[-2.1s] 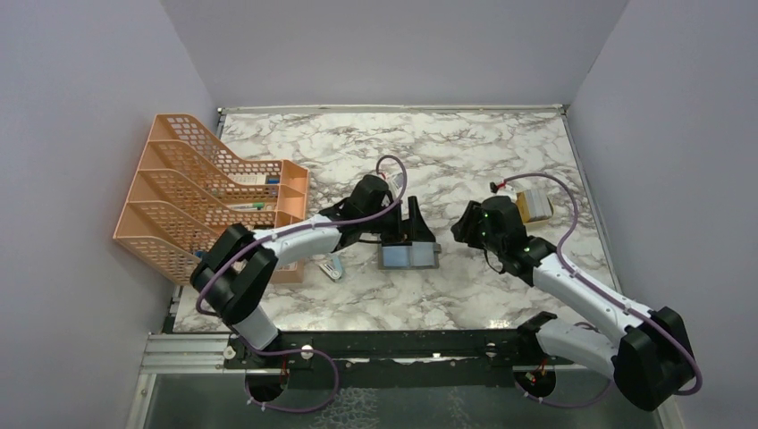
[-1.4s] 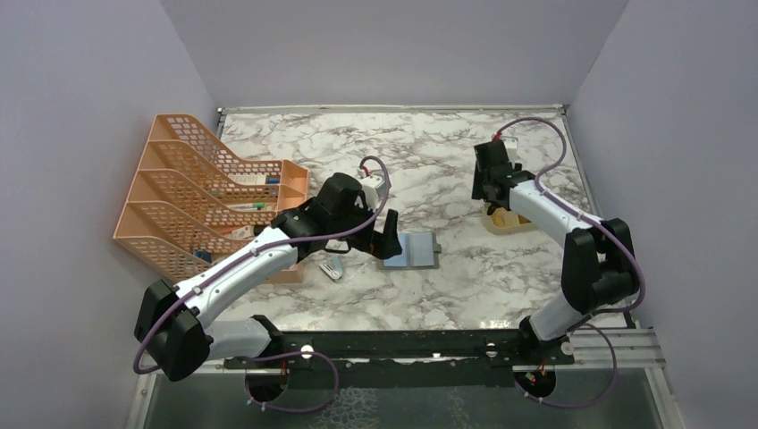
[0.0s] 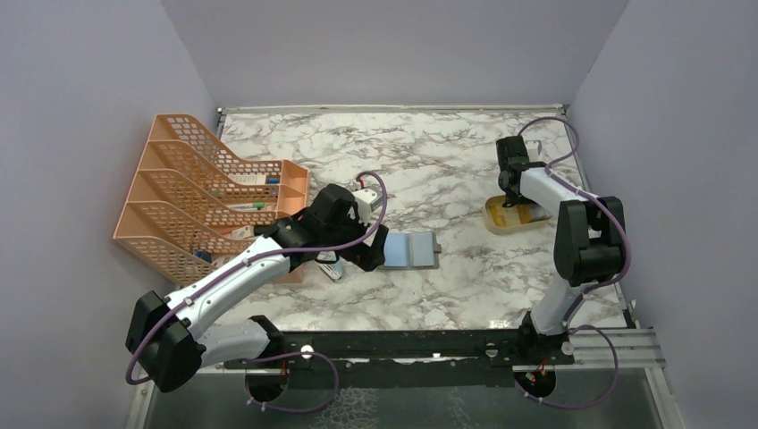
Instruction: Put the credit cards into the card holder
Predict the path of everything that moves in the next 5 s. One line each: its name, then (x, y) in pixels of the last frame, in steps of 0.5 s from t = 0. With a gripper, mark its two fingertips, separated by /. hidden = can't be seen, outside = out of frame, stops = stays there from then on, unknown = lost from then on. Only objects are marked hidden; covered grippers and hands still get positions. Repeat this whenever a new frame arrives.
yellow credit card: (523, 212) (529, 213) (532, 209) (510, 194) (462, 199) (422, 235) (415, 246) stops
robot's left gripper: (357, 242)/(384, 261) (357, 243)/(383, 261) (355, 242)/(382, 260) (354, 244)/(377, 259) (366, 245)/(367, 246) (380, 244)/(380, 244) (382, 259)/(382, 259) stops
robot's right gripper: (526, 202)/(545, 202) (533, 202)/(542, 202) (533, 194)/(535, 194) (508, 181)/(510, 182) (467, 190)/(468, 190) (426, 225)/(427, 225) (417, 236)/(418, 236) (416, 240)/(417, 241) (419, 236)/(420, 236) (414, 238)/(415, 238) (414, 241)/(415, 242)

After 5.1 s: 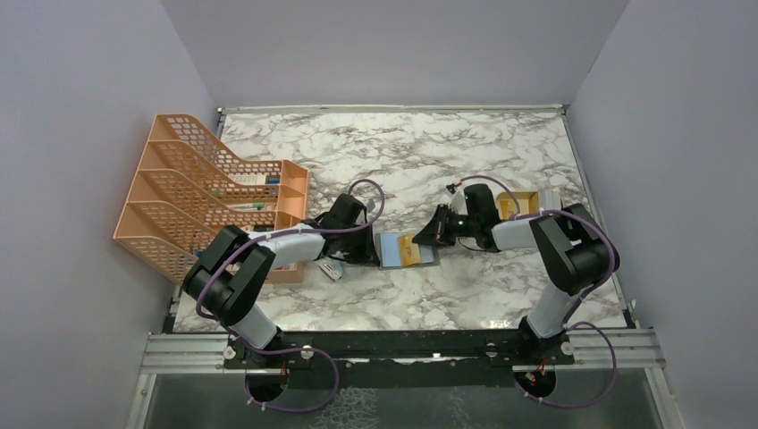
robot's right gripper: (413, 240)/(414, 241) (412, 242)/(413, 242) (413, 241)/(413, 242) (416, 239)/(417, 239) (416, 238)/(417, 238) (415, 237)/(416, 238) (411, 229)/(424, 234) (410, 234)/(423, 237) (399, 245)/(410, 248) (403, 245)/(414, 247) (406, 249)/(411, 250)

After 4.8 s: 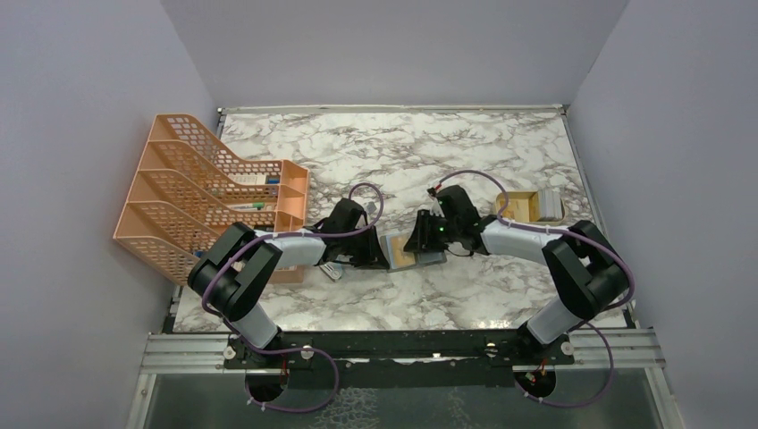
robot's left gripper: (387, 266)/(389, 265) (385, 264)/(389, 263) (379, 247)/(392, 247) (361, 237)/(388, 244) (350, 237)/(377, 247) (348, 236)/(375, 245) (346, 235)/(374, 244) (345, 234)/(373, 243) (345, 234)/(373, 242) stops
robot's right gripper: (405, 249)/(413, 249) (404, 247)/(411, 248) (409, 221)/(427, 221) (463, 194)/(486, 195) (511, 191)/(533, 193) (524, 201)/(546, 203) (532, 203)/(550, 204) (538, 203)/(549, 203) (540, 202)/(548, 202) (542, 200)/(547, 200) (530, 190)/(532, 191)

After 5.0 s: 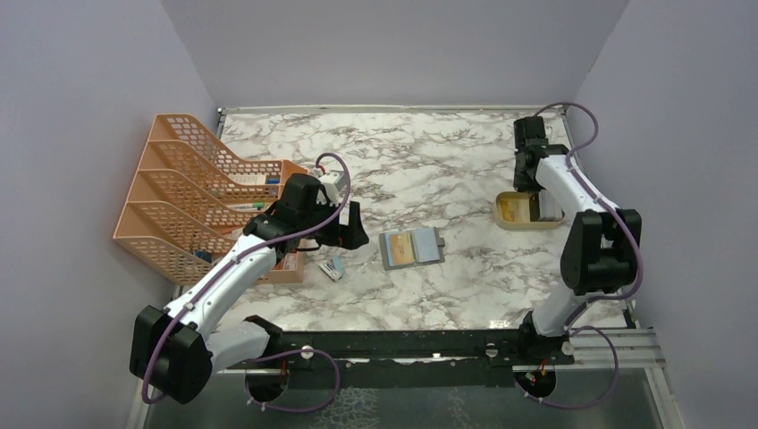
grey card holder with blue sleeves: (412, 249) (412, 249) (412, 249) (412, 249) (412, 249) (412, 249) (412, 249) (412, 249) (407, 256) (401, 262) (400, 262)
yellow credit card: (402, 249) (402, 249) (402, 249) (402, 249) (402, 249) (402, 249) (402, 249) (402, 249) (398, 257) (391, 262) (390, 262)
yellow credit card: hidden (478, 175) (409, 222) (405, 220) (402, 218) (398, 229) (393, 244) (395, 249) (396, 255) (397, 259) (396, 261)
robot's left gripper: (340, 233)/(368, 239) (353, 235)/(373, 237) (373, 219)/(382, 217) (383, 215)/(388, 212) (392, 214)/(392, 214) (390, 224)/(390, 224) (386, 240)/(386, 240) (389, 245)/(389, 245) (392, 249)/(392, 249) (393, 253)/(393, 253) (390, 256)/(390, 256)
robot's right gripper: (530, 191)/(532, 191) (484, 171)/(485, 172) (418, 214)/(419, 214) (411, 210)/(412, 210) (410, 213)/(411, 213) (412, 219)/(420, 223) (425, 225)/(440, 226) (430, 235)/(440, 234) (427, 241)/(432, 241) (425, 249)/(431, 250) (425, 250)/(431, 251)

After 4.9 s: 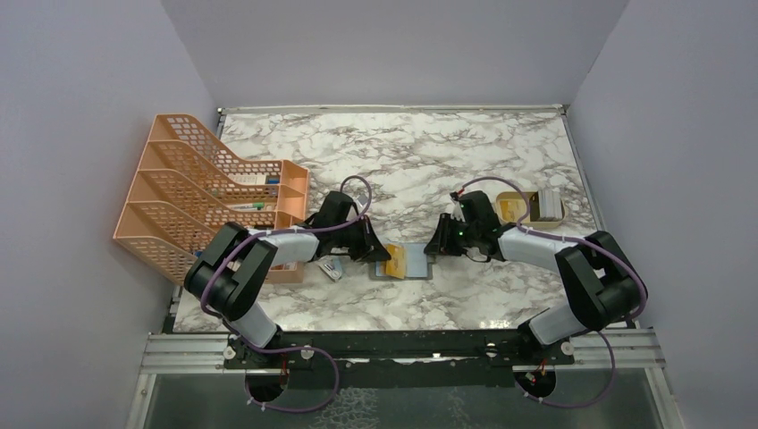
robot's left gripper: (390, 256)/(390, 256) (392, 257)/(392, 257) (394, 258)/(394, 258) (395, 257)/(395, 257) (393, 257)/(399, 254) (393, 259)/(400, 256) (402, 262)/(408, 260) (406, 261)/(412, 259) (386, 244)/(395, 240) (362, 230)/(376, 226) (359, 244)/(373, 240)
robot's right gripper: (425, 250)/(431, 251) (425, 250)/(431, 251) (425, 251)/(431, 253) (425, 252)/(431, 254) (427, 249)/(438, 251) (429, 258)/(440, 260) (428, 266)/(435, 268) (424, 267)/(430, 268) (417, 271)/(424, 272) (419, 258)/(431, 255) (415, 268)/(425, 261)

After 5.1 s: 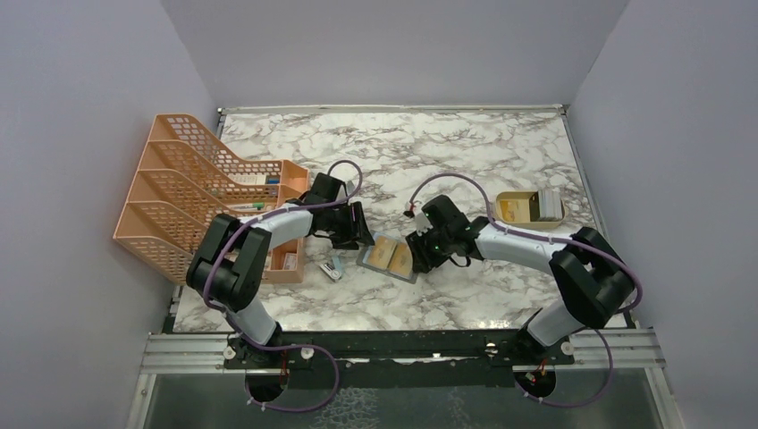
grey card holder with blue sleeves: (390, 257) (390, 256) (387, 254) (385, 256) (384, 263) (387, 259) (390, 260) (393, 261) (399, 264) stops
robot's left gripper: (360, 246)/(373, 242) (365, 246)/(366, 245) (366, 244)/(366, 244) (362, 245)/(362, 245) (361, 244)/(361, 244) (361, 241)/(361, 241) (370, 245)/(374, 243) (375, 245)/(381, 242) (388, 251)/(395, 248) (394, 258)/(401, 255) (402, 258)/(406, 256)
robot's right gripper: (414, 268)/(423, 261) (415, 267)/(418, 264) (401, 253)/(403, 251) (400, 262)/(402, 259) (402, 287)/(406, 281) (408, 287)/(416, 286) (410, 272)/(422, 276) (407, 265)/(420, 271) (418, 272)/(425, 274) (429, 277)/(430, 277) (433, 268)/(434, 268)

